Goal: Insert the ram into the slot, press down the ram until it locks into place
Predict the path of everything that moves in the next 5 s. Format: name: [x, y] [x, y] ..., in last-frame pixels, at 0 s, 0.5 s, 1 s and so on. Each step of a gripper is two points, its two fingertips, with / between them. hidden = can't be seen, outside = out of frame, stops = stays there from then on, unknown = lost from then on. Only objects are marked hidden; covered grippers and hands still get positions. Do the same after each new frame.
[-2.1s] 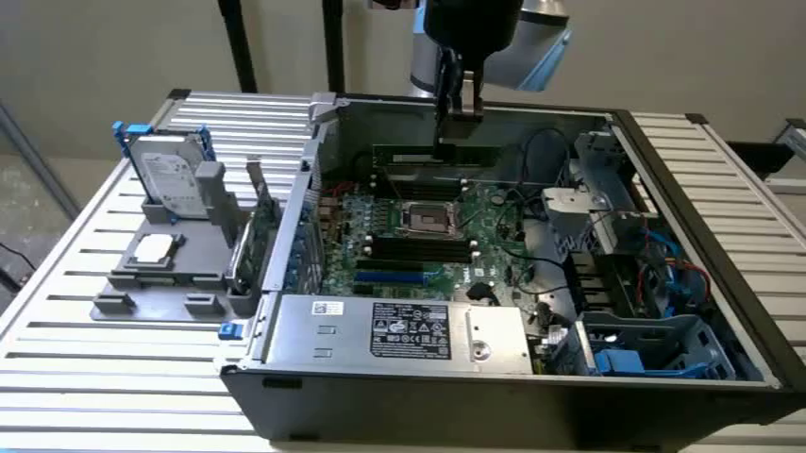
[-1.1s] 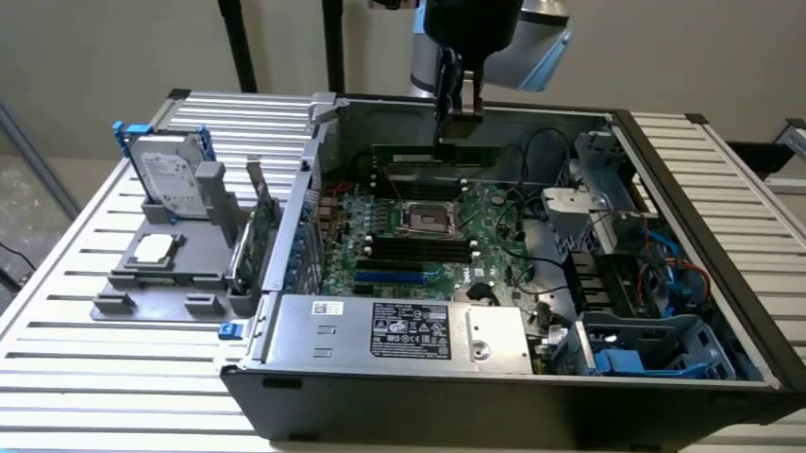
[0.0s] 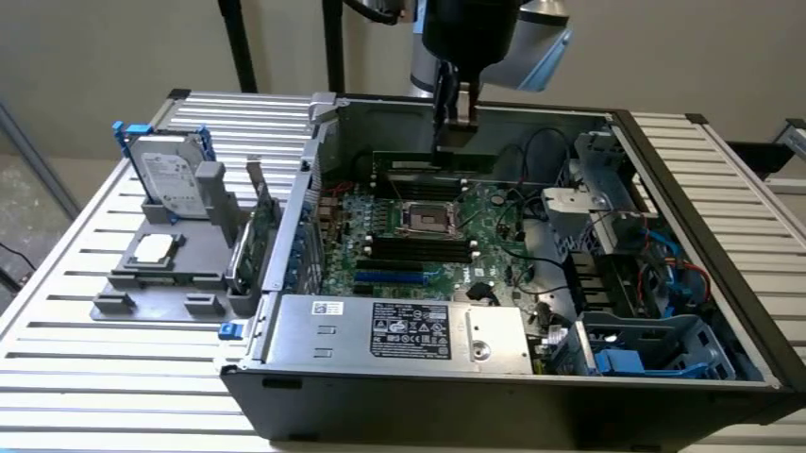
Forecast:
green RAM stick: [435, 164] [433, 169] [434, 175] [436, 181] [436, 187] [436, 193] [435, 199] [434, 205] [431, 211] [429, 216] [429, 222]
gripper: [440, 157]/[440, 158] [439, 163]/[439, 165] [439, 170]/[439, 172] [441, 176]/[441, 178] [441, 183]/[441, 185] [440, 189]/[440, 191] [439, 195]/[439, 197] [438, 201]/[438, 203] [436, 206]/[436, 208] [433, 212]/[433, 214] [431, 217]/[431, 219]

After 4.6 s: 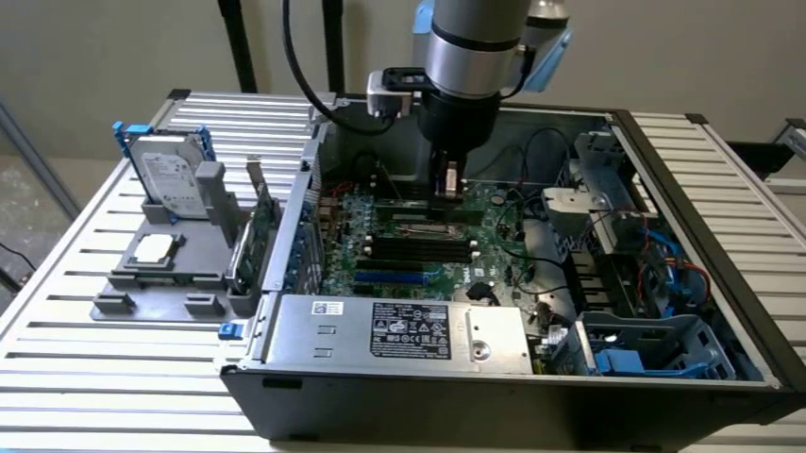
green RAM stick: [429, 218] [428, 223] [427, 228] [426, 233] [425, 238] [423, 240] stops
gripper: [433, 213]/[433, 215] [431, 218]/[431, 220] [430, 224]/[430, 226] [429, 229]/[429, 231] [428, 234]/[428, 236] [426, 238]/[426, 240] stops

